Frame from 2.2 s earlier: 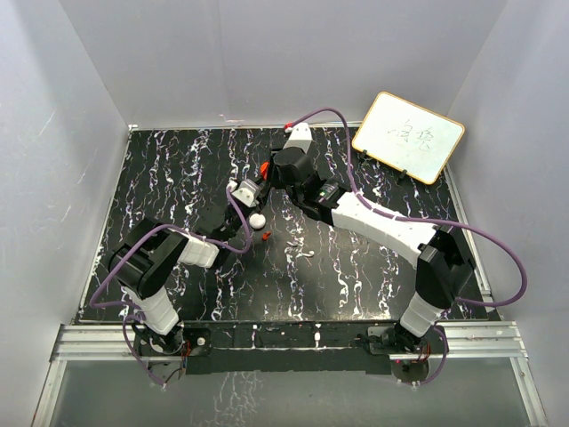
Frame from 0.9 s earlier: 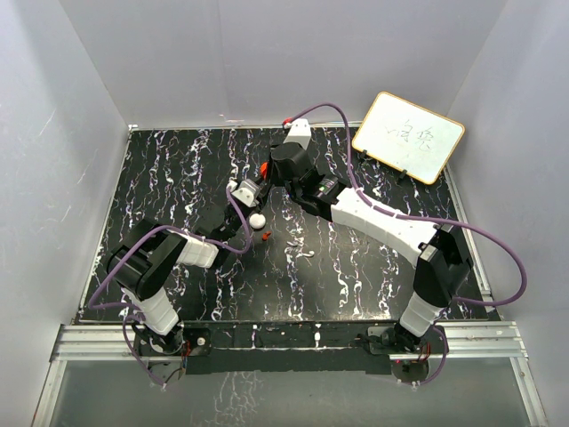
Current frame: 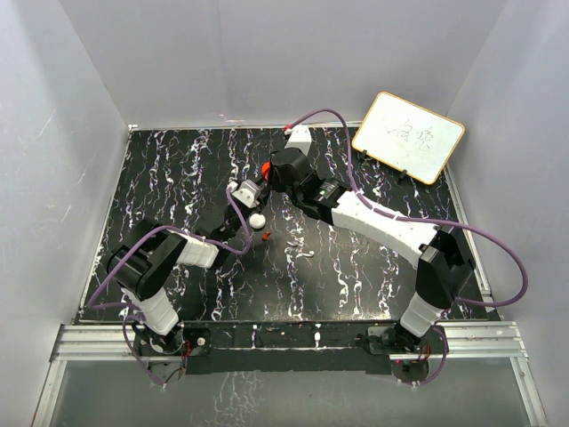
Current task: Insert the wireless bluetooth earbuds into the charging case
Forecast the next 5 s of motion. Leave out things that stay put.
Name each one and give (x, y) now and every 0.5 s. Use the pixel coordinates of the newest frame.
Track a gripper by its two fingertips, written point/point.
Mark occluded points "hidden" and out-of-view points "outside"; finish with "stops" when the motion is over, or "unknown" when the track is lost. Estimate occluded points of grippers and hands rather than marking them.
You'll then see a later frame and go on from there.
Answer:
red charging case: (268, 169) (269, 170) (269, 170) (268, 170) (265, 168) (253, 165) (241, 162) (230, 159) stops
robot's left gripper: (270, 175)/(275, 179) (270, 175)/(275, 179) (270, 175)/(276, 179) (270, 175)/(275, 179) (270, 175)/(275, 179) (267, 176)/(273, 180) (234, 163)/(240, 166) stops
robot's right gripper: (270, 172)/(283, 172) (273, 168)/(285, 168) (273, 167)/(286, 168) (272, 167)/(286, 168) (271, 162)/(287, 163) (278, 164)/(295, 165) (274, 207)/(288, 200) (272, 226)/(285, 217) (269, 226)/(280, 218) (266, 226)/(277, 218) (268, 231)/(278, 222)

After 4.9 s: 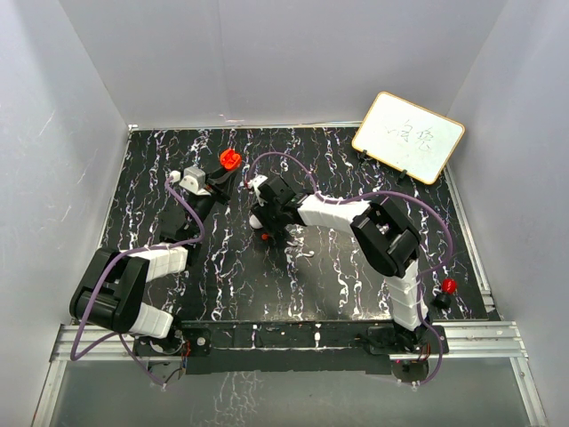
red earbud: (266, 236) (266, 236) (266, 236) hidden hidden hidden hidden hidden hidden hidden (290, 186)
robot's right gripper: (267, 230)/(278, 222) (272, 227)/(282, 220) (259, 237)/(269, 232) (262, 236)/(272, 232) (262, 237)/(272, 234) (263, 238)/(272, 235) (264, 237)/(271, 234) (265, 238)/(270, 236) (266, 237)/(270, 236) (270, 237)/(273, 236) (288, 193)/(291, 192)

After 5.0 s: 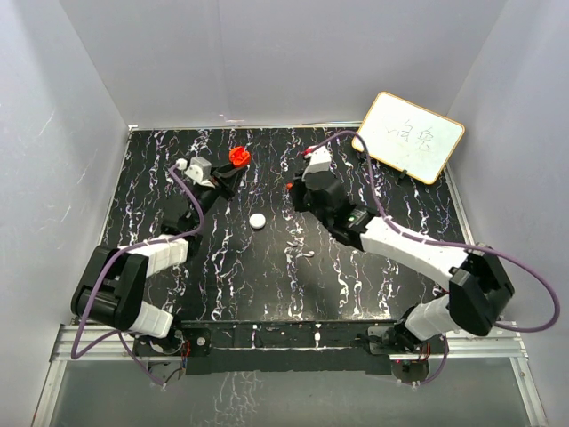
red charging case: (239, 157) (250, 160) (259, 163) (262, 165) (274, 169) stops
red earbud: (290, 186) (285, 175) (281, 165) (276, 165) hidden hidden hidden hidden hidden hidden (276, 170)
robot's left gripper: (240, 162)/(245, 165) (257, 167)/(261, 171) (259, 168)/(263, 172) (263, 171)/(266, 174) (275, 176)/(278, 181) stops
robot's right gripper: (289, 190)/(293, 189) (285, 172)/(288, 171) (281, 168)/(284, 167) (277, 169)/(280, 167) (272, 170)/(274, 168) (270, 168)/(273, 166) (272, 170)/(275, 168) (273, 169)/(276, 167) (273, 169)/(276, 167) (272, 170)/(276, 167) (274, 175)/(282, 172)

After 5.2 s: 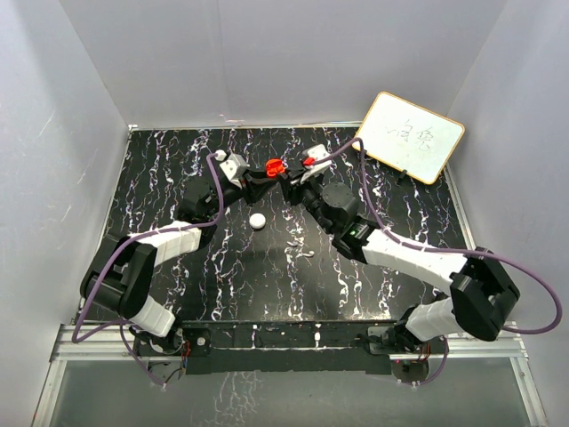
red charging case: (275, 167) (275, 171) (277, 175) (278, 178) (278, 180) (269, 180) (256, 184) (249, 193) (247, 200) hidden (240, 204)
robot's left gripper: (274, 174)/(278, 178) (273, 176)/(277, 181) (276, 180)/(279, 186) (276, 181)/(279, 187) (277, 180)/(281, 186) (259, 170)/(264, 174) (249, 185)/(253, 187) (246, 201)/(251, 202) (243, 207)/(248, 207) (224, 206)/(246, 203) (211, 196)/(237, 189)
robot's right gripper: (277, 172)/(286, 169) (284, 158)/(300, 153) (270, 140)/(288, 136) (271, 164)/(288, 160) (278, 173)/(295, 169) (289, 168)/(307, 165) (293, 179)/(312, 175) (291, 180)/(309, 176) (289, 181)/(307, 177) (285, 184)/(302, 180) (268, 212)/(294, 203)

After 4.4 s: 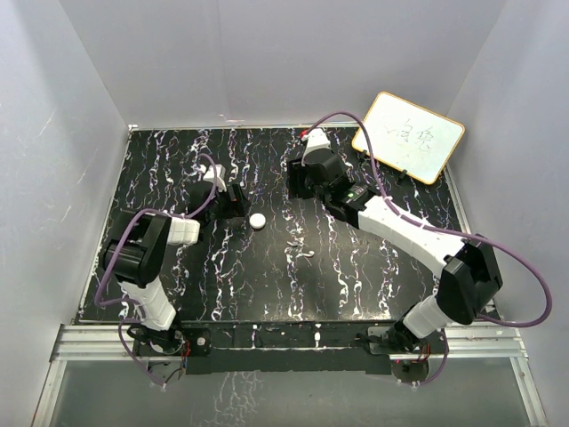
robot's left gripper: (229, 205)/(250, 203) (210, 196)/(236, 189) (220, 201)/(244, 196) (234, 213)/(257, 210) (241, 219)/(264, 217) (245, 218)/(267, 216) (251, 220)/(272, 219) (227, 212)/(252, 207) (213, 215)/(238, 207) (209, 216)/(233, 207) (206, 217)/(230, 207)
robot's right gripper: (288, 182)/(305, 179) (270, 205)/(294, 198) (268, 208)/(294, 201) (279, 198)/(307, 193) (282, 199)/(309, 195) (279, 201)/(305, 197) (279, 205)/(305, 201) (265, 217)/(290, 208) (254, 228)/(277, 214) (253, 229)/(272, 217) (255, 227)/(270, 216)

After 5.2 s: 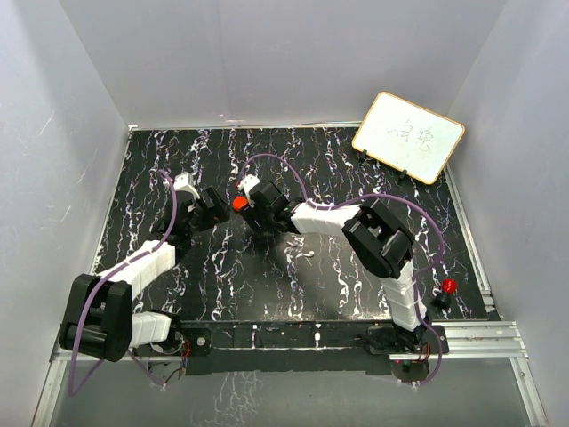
robot's left gripper: (206, 217)/(229, 207) (205, 218)/(229, 208) (223, 212)/(243, 206) (244, 201)/(257, 203) (255, 205)/(262, 207) (264, 203)/(270, 206) (270, 207)/(276, 210) (272, 211)/(275, 212) (272, 210)/(275, 211) stops
robot's right gripper: (256, 227)/(269, 215) (255, 227)/(266, 217) (267, 219)/(277, 207) (273, 206)/(282, 192) (272, 211)/(279, 195) (270, 211)/(278, 195) (269, 214)/(276, 199) (270, 215)/(276, 200) (269, 216)/(277, 198) (277, 197)/(298, 171) (297, 178)/(313, 166)

